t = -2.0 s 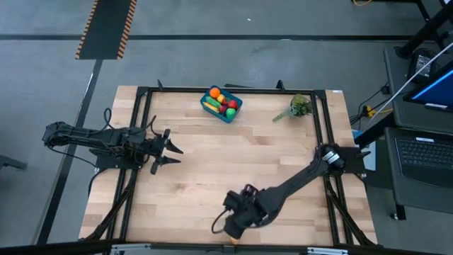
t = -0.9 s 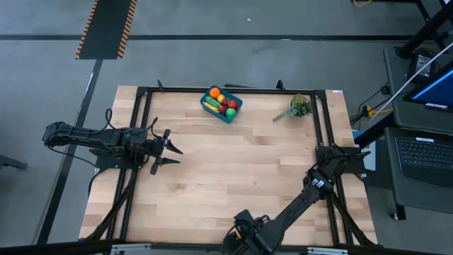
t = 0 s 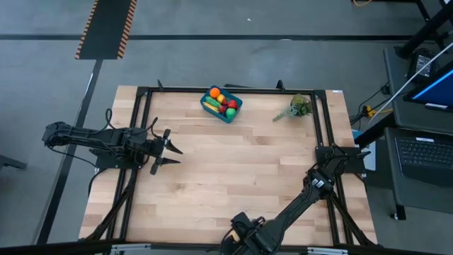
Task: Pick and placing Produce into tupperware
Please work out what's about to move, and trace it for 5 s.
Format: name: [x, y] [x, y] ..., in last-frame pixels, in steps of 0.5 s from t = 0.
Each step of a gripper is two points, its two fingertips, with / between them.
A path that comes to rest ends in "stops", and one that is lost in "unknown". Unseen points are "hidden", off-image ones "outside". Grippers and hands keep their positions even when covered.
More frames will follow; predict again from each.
tan toy potato: [234, 237] [234, 237] hidden hidden hidden hidden hidden hidden hidden hidden [220, 181]
robot's right gripper: [232, 238]/[245, 229] [231, 238]/[244, 229] [229, 237]/[244, 230] [229, 240]/[243, 234] [228, 239]/[242, 233] [232, 235]/[241, 232] [232, 234]/[241, 230] [228, 228]/[237, 224] [224, 219]/[233, 214] [221, 203]/[229, 197] [215, 180]/[224, 175]

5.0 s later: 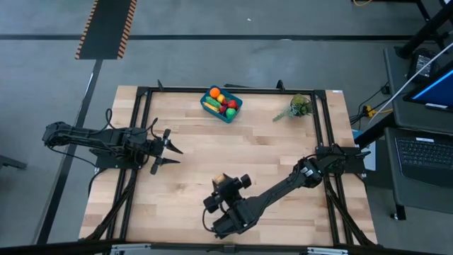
tan toy potato: [220, 181] [224, 173] [224, 162] [224, 154] hidden hidden hidden hidden hidden hidden hidden
robot's right gripper: [215, 180]/[224, 175] [218, 171]/[228, 166] [219, 158]/[229, 153] [220, 150]/[229, 145] [217, 133]/[227, 130] [217, 115]/[226, 112] [192, 111]/[199, 104] [196, 106]/[202, 99] [206, 104]/[212, 97] [214, 107]/[218, 100] [218, 105]/[222, 97]

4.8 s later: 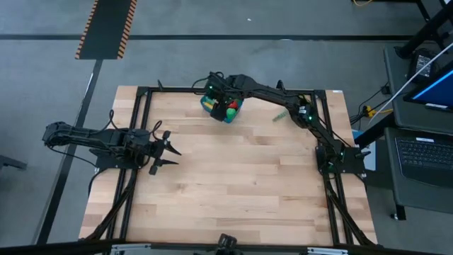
robot's left gripper: [182, 156]/[179, 163] [182, 153]/[180, 161] [182, 154]/[180, 161] [182, 153]/[180, 161] [182, 153]/[180, 161] [182, 153]/[180, 161] [183, 152]/[181, 160] [183, 151]/[181, 159] [182, 133]/[183, 141] [168, 118]/[170, 126] [169, 120]/[171, 128]
robot's right gripper: [218, 107]/[221, 99] [219, 103]/[222, 95] [214, 98]/[217, 91] [213, 102]/[217, 95] [212, 102]/[216, 96] [211, 103]/[216, 94] [212, 105]/[219, 97] [210, 104]/[217, 96] [209, 102]/[215, 93] [213, 88]/[219, 77] [230, 99]/[235, 86]

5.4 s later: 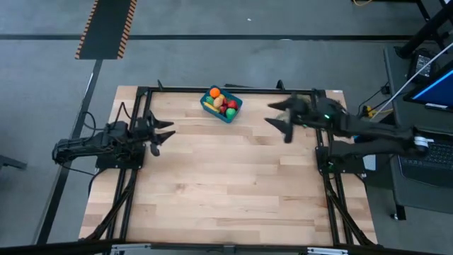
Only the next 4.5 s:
robot's left gripper: [175, 124]/[176, 131] [174, 121]/[176, 128] [178, 131]/[178, 139] [180, 137]/[179, 144] stops
robot's right gripper: [262, 117]/[265, 104] [290, 132]/[290, 119] [294, 149]/[290, 134] [289, 151]/[286, 137] [284, 137]/[286, 124] [283, 137]/[286, 124] [282, 138]/[285, 126] [284, 144]/[284, 131] stops

